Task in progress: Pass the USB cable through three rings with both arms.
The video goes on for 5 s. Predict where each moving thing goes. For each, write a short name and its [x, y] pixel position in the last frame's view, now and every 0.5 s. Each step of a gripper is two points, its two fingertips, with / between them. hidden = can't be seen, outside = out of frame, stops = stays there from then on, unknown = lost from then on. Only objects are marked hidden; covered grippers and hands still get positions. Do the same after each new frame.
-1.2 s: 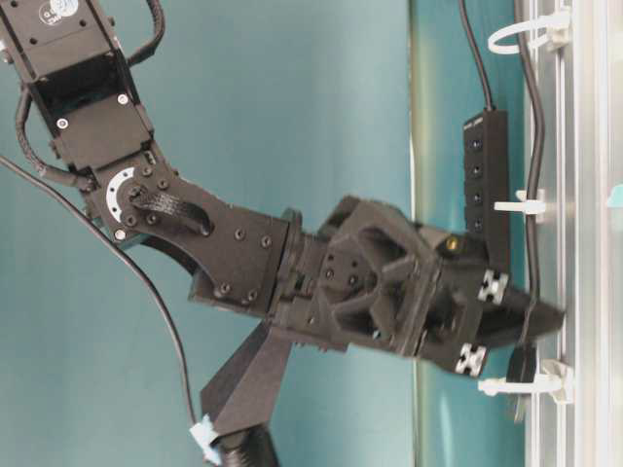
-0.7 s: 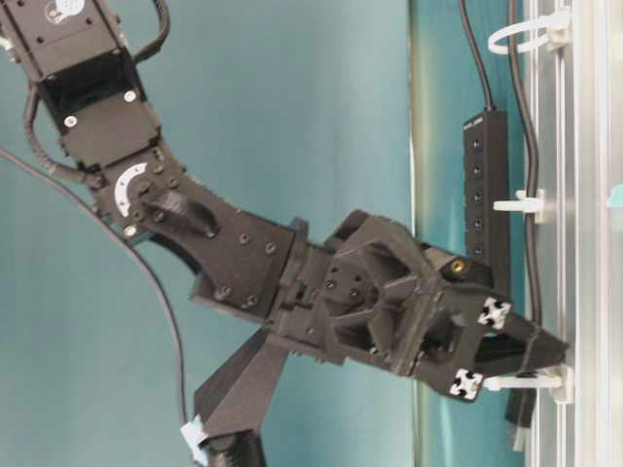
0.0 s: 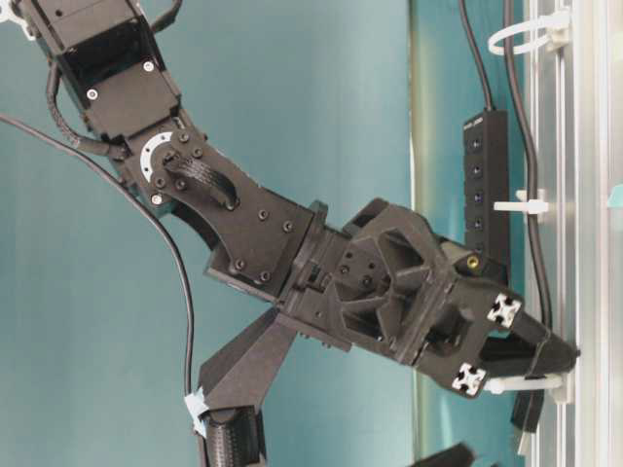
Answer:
black USB cable: [532, 226] [531, 228] [530, 228] [528, 228] [525, 228] [526, 232] [525, 234] [530, 236] [532, 239] [534, 241] [535, 243]
left gripper: [578, 355]/[574, 351] [571, 372]/[568, 368] [571, 373]/[568, 369] [573, 377]/[563, 367] [575, 389]/[538, 359] [527, 341]/[504, 325] [454, 276]/[448, 274] [422, 212]/[413, 228] [377, 168]/[367, 188] [333, 123]/[321, 148] [299, 89]/[286, 117]
right gripper: [498, 464]/[467, 448] [553, 436]/[504, 413] [561, 423]/[521, 412] [557, 421]/[526, 410] [544, 423]/[522, 414] [524, 436]/[505, 427] [509, 457]/[489, 448] [484, 465]/[467, 459] outside outside outside

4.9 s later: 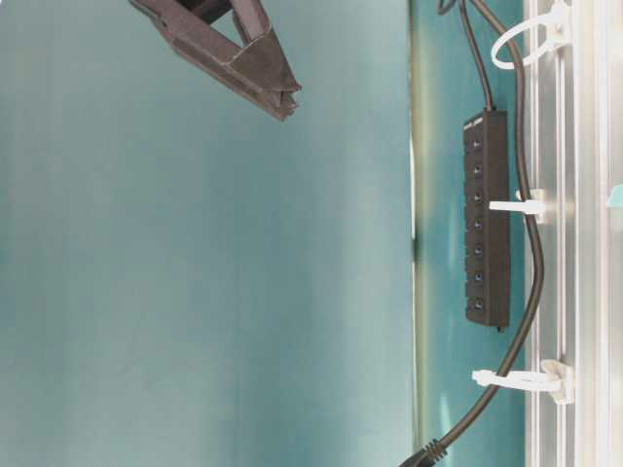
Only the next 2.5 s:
left gripper: [299, 89]/[286, 117] [293, 98]/[281, 123] [268, 145]/[254, 154] [268, 152]/[252, 162] [272, 152]/[258, 162] [277, 152]/[262, 163]

